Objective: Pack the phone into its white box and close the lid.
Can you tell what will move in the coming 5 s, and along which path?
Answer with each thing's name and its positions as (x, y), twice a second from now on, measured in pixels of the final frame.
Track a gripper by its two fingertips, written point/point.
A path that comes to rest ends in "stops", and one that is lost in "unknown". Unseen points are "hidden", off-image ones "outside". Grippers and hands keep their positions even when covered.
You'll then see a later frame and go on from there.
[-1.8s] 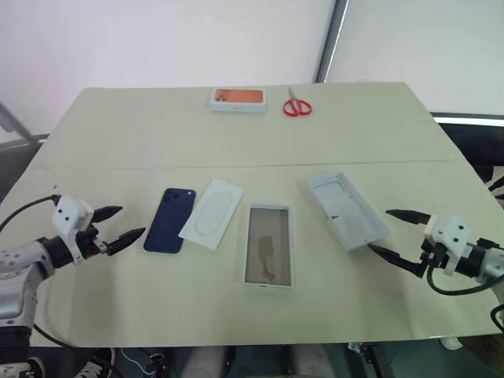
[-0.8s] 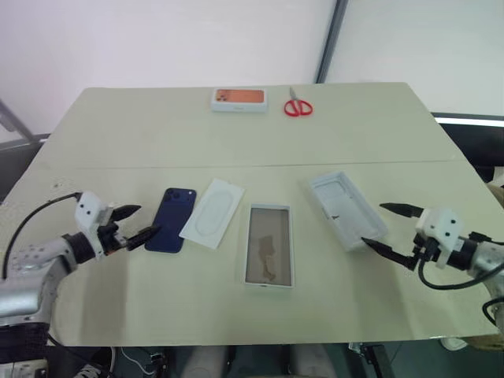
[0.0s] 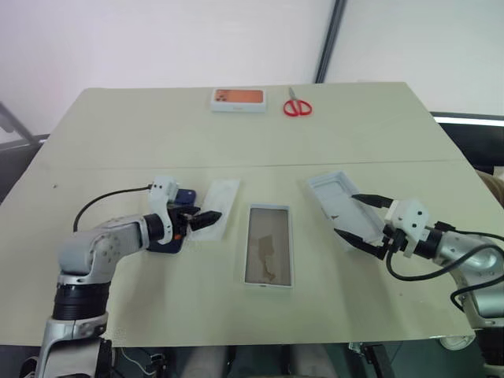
white insert tray: (214, 210) (221, 212) (227, 212) (233, 212) (229, 207) (221, 201) (220, 201) (221, 196) (219, 183) (236, 192) (257, 203)
white box base: (269, 246) (269, 246) (271, 246) (274, 247) (275, 247) (275, 247) (279, 243) (275, 227) (268, 218) stops
left gripper: (202, 209)/(222, 213) (205, 209)/(223, 211) (212, 211)/(223, 211) (218, 213)/(224, 212) (215, 209)/(217, 207) (206, 203)/(208, 201) (205, 203)/(208, 201) (205, 199)/(208, 197) (203, 187)/(205, 185) (220, 196)/(223, 194) (241, 207)/(244, 205)
right gripper: (351, 196)/(333, 229) (351, 195)/(332, 228) (348, 194)/(330, 227) (345, 194)/(327, 227) (330, 201)/(316, 237) (297, 232)/(293, 275) (278, 267)/(279, 292) (275, 265)/(275, 273) (272, 241)/(273, 266) (297, 216)/(292, 252) (314, 202)/(302, 237)

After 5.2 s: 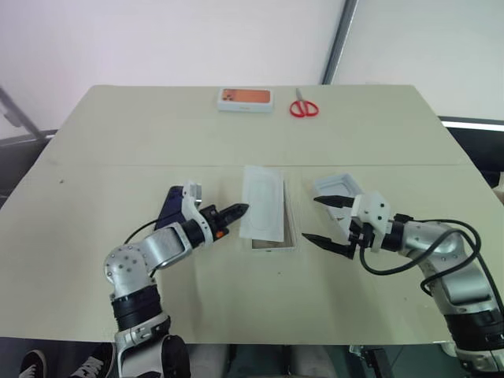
white insert tray: (262, 203) (271, 213) (270, 214) (267, 214) (268, 214) (265, 215) (265, 215) (266, 215) (266, 214) (265, 214) (261, 217)
left gripper: (247, 208)/(250, 206) (254, 211)/(257, 209) (261, 205)/(267, 196) (209, 201)/(231, 212) (195, 198)/(214, 222) (200, 200)/(220, 224) (202, 201)/(222, 224) (208, 205)/(228, 226) (223, 212)/(242, 233) (228, 214)/(247, 239) (217, 212)/(235, 235)
right gripper: (313, 199)/(301, 234) (314, 197)/(302, 231) (310, 194)/(297, 228) (283, 189)/(278, 201) (257, 208)/(257, 211) (254, 217)/(254, 220) (259, 207)/(259, 210) (272, 196)/(272, 199) (288, 206)/(288, 209) (287, 223)/(287, 226) (280, 235)/(280, 238)

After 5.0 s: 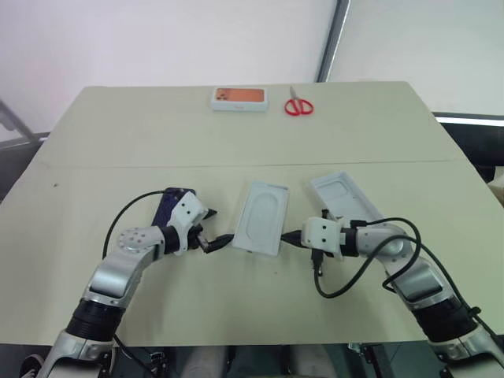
dark blue phone: (170, 220) (170, 220) (166, 221) (166, 221) (165, 223) (174, 218) (173, 219) (180, 209) (185, 202) (194, 201) (197, 200)
left gripper: (217, 212)/(235, 235) (217, 212)/(235, 235) (160, 187)/(179, 200) (150, 221)/(157, 217) (153, 225)/(165, 220) (170, 225)/(184, 218) (175, 231)/(183, 226) (185, 220)/(189, 217) (191, 211)/(194, 208) (199, 210)/(202, 207) (203, 210)/(206, 207)
right gripper: (280, 235)/(280, 238) (283, 223)/(283, 225) (251, 183)/(252, 186) (191, 207)/(191, 210) (184, 221)/(184, 224) (188, 222)/(188, 224) (189, 222)/(189, 224) (209, 214)/(207, 231) (232, 203)/(227, 240) (255, 238)/(254, 265) (254, 240)/(253, 258)

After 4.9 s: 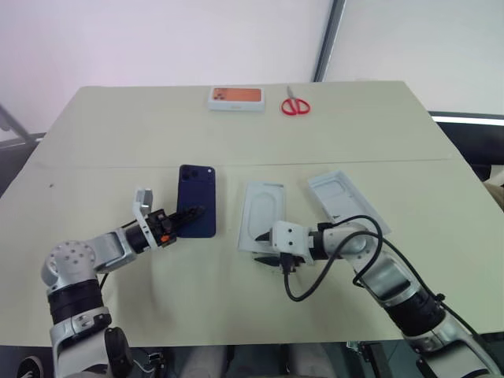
dark blue phone: (196, 201) (200, 197) (207, 196) (214, 198) (228, 215) (235, 220) (243, 223) (244, 225) (243, 227) (248, 227) (269, 229)
white insert tray: (262, 217) (257, 219) (251, 224) (246, 228) (242, 228) (241, 226) (244, 227) (244, 228) (244, 228) (248, 228) (270, 229)
white box base: (262, 219) (257, 220) (251, 225) (246, 229) (242, 229) (241, 227) (244, 228) (244, 228) (244, 228) (248, 229) (270, 231)
left gripper: (202, 211)/(206, 208) (207, 206)/(210, 203) (213, 206)/(216, 203) (220, 209)/(224, 206) (234, 224)/(237, 221) (242, 224)/(245, 221) (243, 229)/(252, 224) (233, 234)/(243, 228) (216, 226)/(224, 221) (204, 219)/(209, 216) (239, 230)/(243, 227)
right gripper: (254, 239)/(254, 259) (250, 243)/(250, 256) (258, 224)/(255, 251) (272, 207)/(266, 244) (300, 193)/(291, 227) (294, 198)/(285, 233) (286, 198)/(277, 233) (282, 198)/(274, 232) (281, 201)/(274, 229) (281, 217)/(280, 221) (295, 225)/(294, 228)

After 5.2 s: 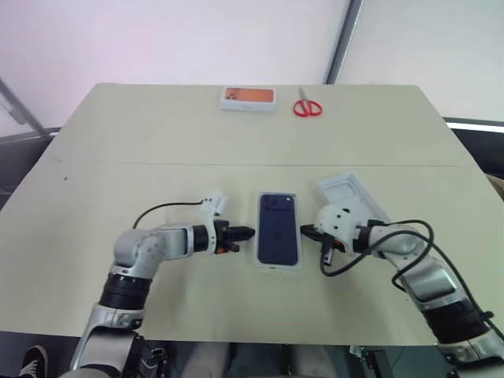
dark blue phone: (278, 229) (295, 233) (303, 235) (307, 235) (303, 235) (299, 236) stops
white insert tray: (278, 230) (295, 233) (304, 236) (308, 236) (303, 236) (300, 236) stops
white box base: (278, 232) (296, 235) (305, 237) (309, 237) (304, 237) (301, 237) stops
left gripper: (253, 234)/(256, 232) (269, 237)/(272, 234) (278, 239)/(281, 237) (281, 239)/(284, 237) (277, 237)/(280, 234) (274, 234)/(277, 232) (263, 232)/(266, 229) (241, 217)/(250, 220) (234, 195)/(250, 207) (239, 196)/(256, 208) (244, 197)/(262, 210)
right gripper: (300, 228)/(300, 231) (316, 230)/(317, 234) (325, 232)/(326, 236) (329, 235)/(330, 239) (326, 239)/(327, 243) (323, 242)/(324, 245) (326, 235)/(327, 238) (341, 212)/(334, 224) (351, 198)/(334, 223) (346, 201)/(336, 222) (341, 204)/(337, 221)

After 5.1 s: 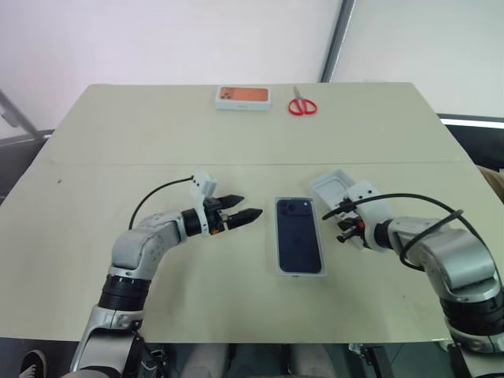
white box lid: (352, 208) (327, 159) (278, 179) (252, 210) (256, 223) (274, 228) (286, 231) (286, 232) (289, 232) (295, 232) (299, 232)
left gripper: (245, 198)/(263, 210) (236, 189)/(255, 201) (222, 175)/(242, 185) (220, 178)/(230, 180) (239, 207)/(243, 205) (262, 223)/(265, 221) (272, 224)/(275, 221) (260, 226)/(263, 224) (254, 229)/(256, 226) (264, 225)/(267, 223) (269, 225)/(272, 223)
right gripper: (340, 205)/(337, 220) (316, 168)/(314, 173) (271, 188)/(272, 191) (246, 213)/(248, 216) (248, 222)/(252, 226) (282, 216)/(285, 220) (316, 211)/(318, 214) (319, 215)/(320, 217) (312, 216)/(313, 218) (315, 217)/(315, 220) (320, 218)/(320, 220)

